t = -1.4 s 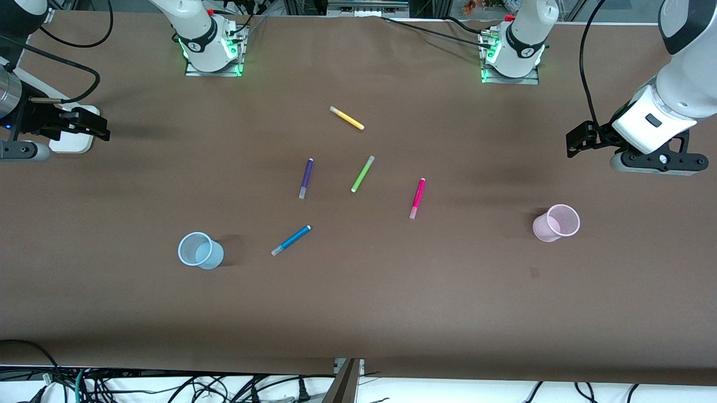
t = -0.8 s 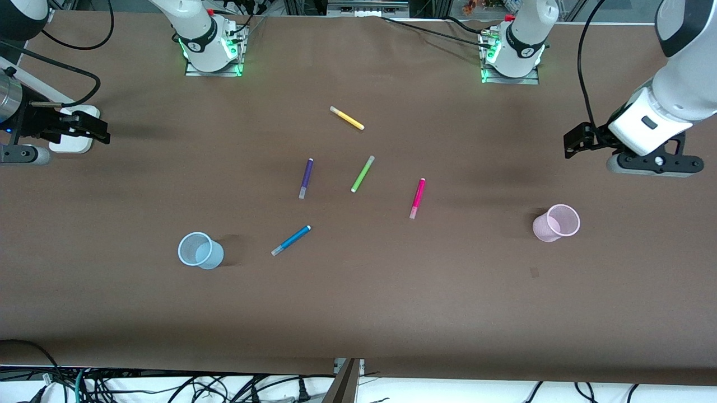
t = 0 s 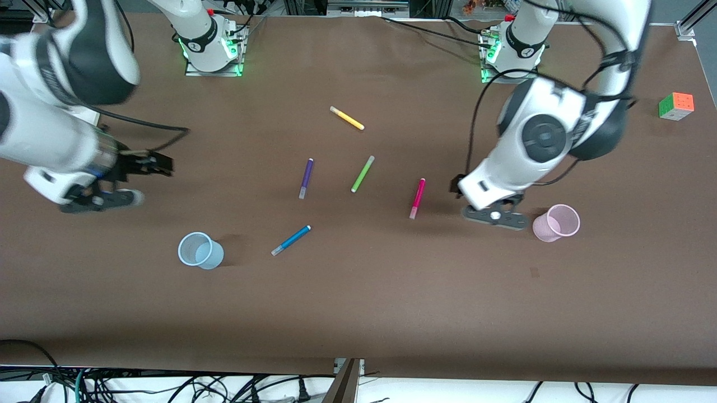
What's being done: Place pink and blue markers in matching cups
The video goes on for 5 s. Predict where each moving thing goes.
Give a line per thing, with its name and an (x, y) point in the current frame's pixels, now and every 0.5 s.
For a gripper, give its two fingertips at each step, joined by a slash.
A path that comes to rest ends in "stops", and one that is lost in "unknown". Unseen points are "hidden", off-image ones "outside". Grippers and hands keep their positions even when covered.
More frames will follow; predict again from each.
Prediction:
pink marker: (418, 198) hidden hidden hidden hidden hidden (541, 234) (554, 234) (560, 228) stops
blue marker: (291, 240) (291, 240) (291, 240) (291, 240) (291, 240) (291, 240) (292, 240) (290, 249) (264, 250) hidden hidden
robot's left gripper: (458, 195)/(494, 202) (409, 197)/(439, 204) (397, 199)/(425, 207) (403, 208)/(420, 214) (410, 212)/(415, 214) (461, 220)/(466, 224) (513, 231)/(517, 237) (541, 236)/(544, 243) (549, 222)/(550, 228) (560, 205)/(562, 222) (577, 199)/(583, 233)
robot's right gripper: (129, 179)/(170, 173) (200, 212)/(235, 199) (243, 243)/(265, 218) (255, 259)/(267, 230) (267, 259)/(274, 230) (275, 256)/(280, 232) (278, 256)/(282, 234) (276, 252)/(277, 246) (228, 244)/(230, 239) (164, 242)/(166, 236) (149, 247)/(151, 241)

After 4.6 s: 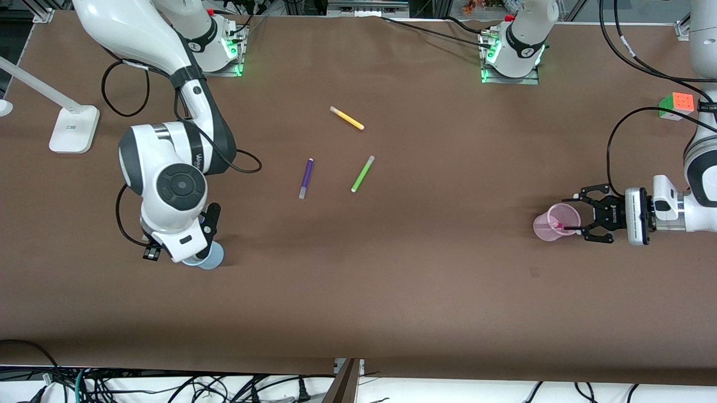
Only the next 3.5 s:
robot's left gripper: (563, 203)/(565, 227) (580, 197)/(588, 230) (563, 192)/(585, 220) (559, 182)/(596, 201) (580, 164)/(625, 168) (587, 145)/(631, 148) stops
robot's right gripper: (154, 243)/(156, 237) (149, 249)/(151, 243) (161, 260)/(164, 242) (154, 268)/(173, 235) (119, 253)/(159, 233) (105, 211)/(148, 207) (80, 154)/(124, 152) (68, 142)/(111, 145)

